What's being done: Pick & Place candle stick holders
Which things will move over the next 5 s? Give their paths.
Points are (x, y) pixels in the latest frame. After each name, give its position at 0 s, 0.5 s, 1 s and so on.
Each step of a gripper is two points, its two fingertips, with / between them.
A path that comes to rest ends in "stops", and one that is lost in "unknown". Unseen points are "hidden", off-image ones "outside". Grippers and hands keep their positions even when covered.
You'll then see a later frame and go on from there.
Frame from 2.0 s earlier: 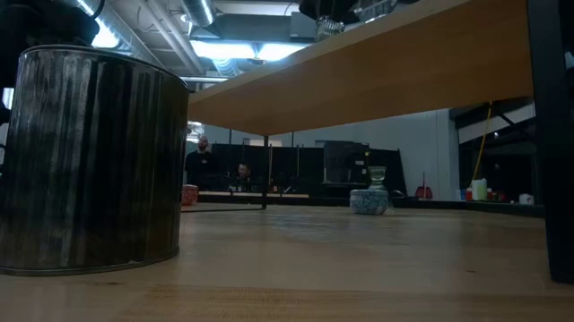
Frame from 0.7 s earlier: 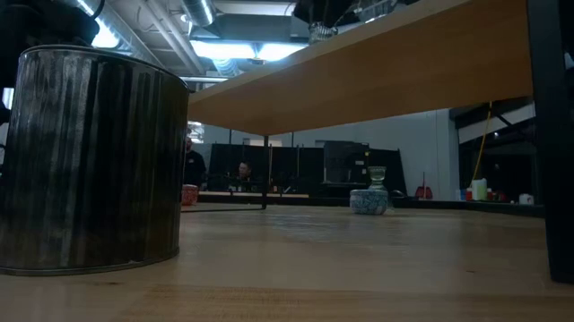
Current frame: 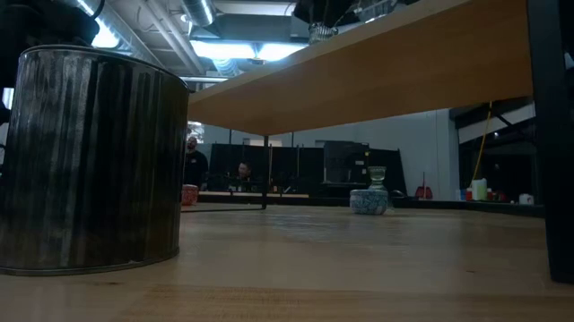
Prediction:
black robot gripper: (312, 30)/(330, 31) (311, 32)/(334, 33) (317, 30)/(339, 31) (319, 30)/(341, 32) (321, 31)/(342, 33) (327, 31)/(346, 33) (336, 30)/(354, 33) (343, 30)/(366, 33) (342, 33)/(364, 36) (339, 37)/(358, 39) (335, 40)/(355, 42)

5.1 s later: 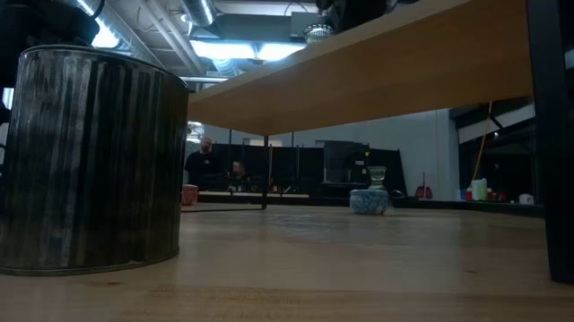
black robot gripper: (335, 40)/(354, 43) (328, 40)/(349, 43) (343, 43)/(365, 46) (359, 67)/(379, 69) (364, 108)/(379, 111) (364, 128)/(378, 128) (365, 141)/(378, 139) (367, 154)/(382, 153) (368, 168)/(387, 168) (368, 178)/(387, 178) (370, 180)/(387, 180)

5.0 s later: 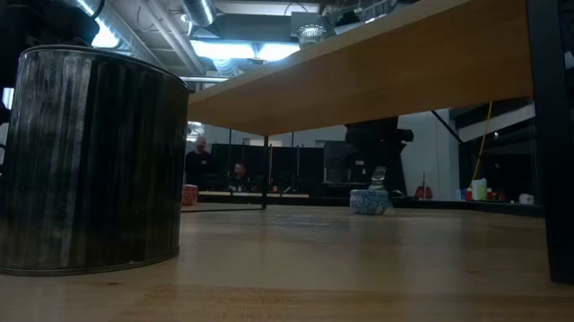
ribbed glass candlestick holder: (378, 191) (378, 191) (377, 191) (380, 183) (375, 159) (371, 125) (373, 102) hidden (379, 38) stops
black robot gripper: (370, 180)/(387, 180) (370, 181)/(385, 181) (370, 181)/(384, 181) (374, 173)/(388, 173) (368, 146)/(382, 145) (364, 109)/(378, 108) (367, 74)/(382, 74) (370, 45)/(387, 45) (370, 27)/(389, 27) (369, 18)/(389, 18) (366, 21)/(386, 21)

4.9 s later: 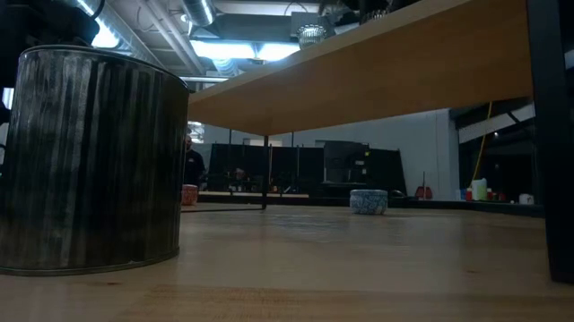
ribbed glass candlestick holder: (311, 52) (311, 52) (308, 52) (308, 52) (302, 53) stops
ribbed glass candlestick holder: (378, 38) (371, 39) (363, 46) (362, 46) (357, 44) (354, 44) (352, 50) stops
black robot gripper: (368, 21)/(387, 21) (361, 21)/(381, 21) (352, 29)/(374, 29) (352, 29)/(373, 29) (346, 26)/(368, 26) (343, 26)/(365, 26) (341, 31)/(363, 31) (341, 33)/(364, 33) stops

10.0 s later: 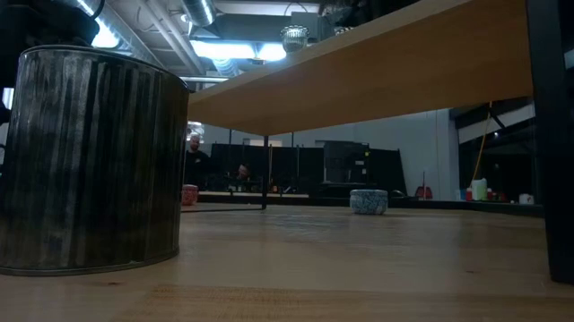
black robot gripper: (338, 32)/(361, 34) (341, 31)/(365, 33) (344, 32)/(367, 35) (356, 47)/(375, 50) (364, 86)/(378, 86) (367, 131)/(379, 128) (354, 142)/(368, 142) (348, 139)/(357, 140) (347, 142)/(356, 142) (352, 154)/(361, 156) (356, 168)/(365, 173)

